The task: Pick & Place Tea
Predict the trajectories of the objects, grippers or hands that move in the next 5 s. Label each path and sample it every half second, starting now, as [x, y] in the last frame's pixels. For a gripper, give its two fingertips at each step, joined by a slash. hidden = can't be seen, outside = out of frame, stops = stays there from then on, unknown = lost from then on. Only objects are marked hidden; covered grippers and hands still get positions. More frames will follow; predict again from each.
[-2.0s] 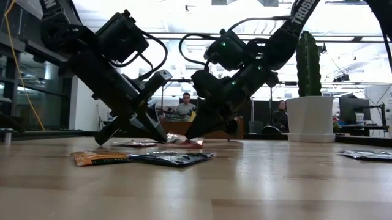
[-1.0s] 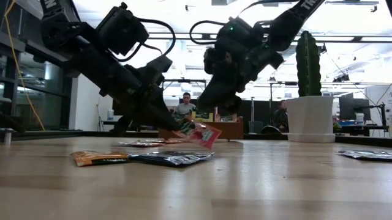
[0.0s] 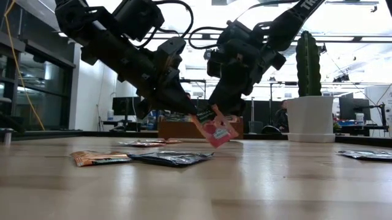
red tea packet: [214, 126] [216, 125] [213, 124] [212, 111] [215, 89] [219, 101] [223, 113] [225, 121] [226, 125] stops
robot's left gripper: [196, 113]/[196, 113] [196, 113]/[196, 113] [183, 104]/[186, 102] [147, 90]/[150, 88] [146, 101]/[148, 98] [145, 101]/[146, 96] [146, 98]/[147, 94] [147, 97]/[148, 92] [145, 102]/[147, 97] [141, 116]/[144, 113] [139, 118]/[141, 114]
robot's right gripper: [209, 102]/[209, 113] [211, 107]/[211, 108] [211, 109]/[211, 109] [202, 82]/[202, 82] [216, 80]/[216, 80] [220, 95]/[220, 95] [224, 107]/[224, 107] [225, 109]/[226, 110] [224, 100]/[227, 103] [205, 89]/[205, 89] [171, 118]/[171, 118]

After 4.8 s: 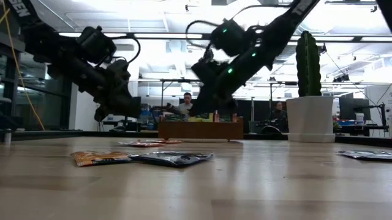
red tea packet: [164, 142] [164, 142] [164, 142] [161, 142] [158, 142] [155, 142] [151, 141] [151, 141] [152, 140] [157, 126] [165, 101]
robot's left gripper: [140, 116]/[142, 112] [135, 128]/[137, 124] [136, 133]/[138, 129] [137, 134]/[140, 130] [132, 141]/[135, 137] [134, 144]/[142, 134] [137, 150]/[146, 139] [143, 146]/[147, 141] [145, 144]/[145, 144] [152, 126]/[152, 126] [159, 93]/[159, 93]
robot's right gripper: [190, 113]/[190, 113] [162, 130]/[162, 130] [170, 134]/[170, 134] [173, 145]/[173, 145] [168, 145]/[168, 145] [165, 143]/[165, 143] [161, 140]/[161, 140] [160, 140]/[160, 140] [157, 135]/[157, 135] [160, 93]/[160, 93] [167, 70]/[171, 77]

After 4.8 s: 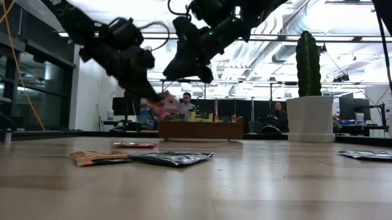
red tea packet: [164, 105] [167, 95] [170, 85] [171, 84] [171, 86] [193, 99] [209, 102] [219, 101] [226, 113] [225, 118] [226, 121]
robot's left gripper: [159, 101]/[159, 101] [161, 87]/[161, 87] [164, 81]/[164, 81] [167, 78]/[167, 78] [166, 81]/[166, 80] [152, 85]/[152, 82] [123, 102]/[122, 100] [138, 87]/[136, 80] [142, 83]/[140, 75] stops
robot's right gripper: [164, 74]/[167, 78] [169, 68]/[175, 78] [169, 65]/[174, 76] [171, 69]/[172, 72] [171, 72]/[171, 72] [185, 87]/[185, 87] [210, 90]/[210, 90] [220, 93]/[220, 93] [225, 101]/[225, 101] [225, 105]/[225, 105] [224, 105]/[228, 107]

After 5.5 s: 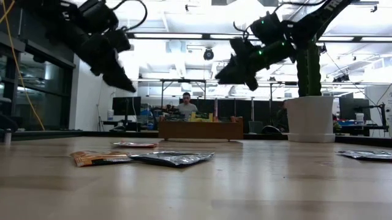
red tea packet: [135, 145] [135, 145] [135, 145] [135, 145] [135, 145] [129, 143] [120, 141] [119, 139] [125, 130] [140, 111] [156, 91]
robot's left gripper: [136, 91]/[132, 83] [122, 108]/[116, 97] [106, 120]/[109, 105] [87, 134]/[97, 118] [94, 144]/[109, 129] [98, 143]/[114, 127] [106, 146]/[123, 128] [108, 143]/[120, 129] [110, 137]/[111, 136] [121, 127]/[121, 127] [147, 96]/[147, 96]
robot's right gripper: [215, 79]/[217, 83] [196, 64]/[196, 65] [161, 101]/[161, 101] [151, 123]/[151, 123] [149, 125]/[149, 125] [148, 145]/[148, 145] [145, 154]/[145, 154] [144, 154]/[144, 154] [143, 152]/[143, 152] [146, 110]/[146, 110] [160, 61]/[161, 65]

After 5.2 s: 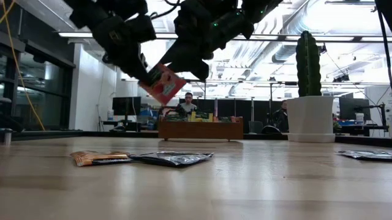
red tea packet: [162, 84] [161, 79] [161, 79] [164, 81] [183, 86] [202, 84] [217, 90] [223, 103] [224, 111] [225, 115] [226, 118]
robot's left gripper: [151, 84]/[151, 84] [151, 78]/[151, 78] [151, 78]/[151, 78] [152, 79]/[152, 79] [143, 83]/[139, 81] [122, 83]/[120, 82] [126, 73]/[124, 68] [133, 65]/[131, 59] stops
robot's right gripper: [162, 60]/[164, 69] [156, 53]/[160, 65] [157, 57]/[158, 60] [157, 60]/[157, 60] [169, 77]/[170, 77] [196, 65]/[196, 65] [217, 77]/[217, 77] [228, 91]/[228, 91] [224, 100]/[224, 100] [225, 102]/[225, 102] [225, 109]/[225, 109]

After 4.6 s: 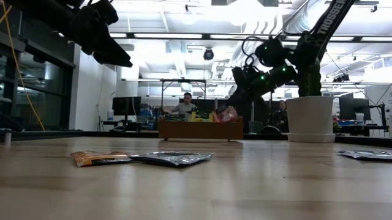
dark foil tea packet: [369, 156] [369, 156] [369, 156] [369, 156] [369, 156] [369, 156] [369, 156] [369, 156] [334, 152] [270, 148] [252, 145]
robot's left gripper: [133, 65]/[131, 59] [133, 65]/[131, 59] [133, 65]/[131, 59] [133, 65]/[131, 58] [159, 67]/[157, 56] [177, 71]/[175, 55] [188, 66]/[187, 48] [188, 66]/[187, 49] [187, 67]/[187, 49] [187, 68]/[188, 51] [170, 99]/[180, 85]
robot's right gripper: [225, 104]/[225, 104] [224, 108]/[224, 108] [223, 107]/[226, 111] [227, 79]/[230, 85] [273, 82]/[273, 83] [353, 95]/[353, 95] [389, 134]/[389, 134] [380, 152]/[380, 152] [376, 173]/[376, 173] [264, 147]/[264, 147] [244, 153]/[244, 153]

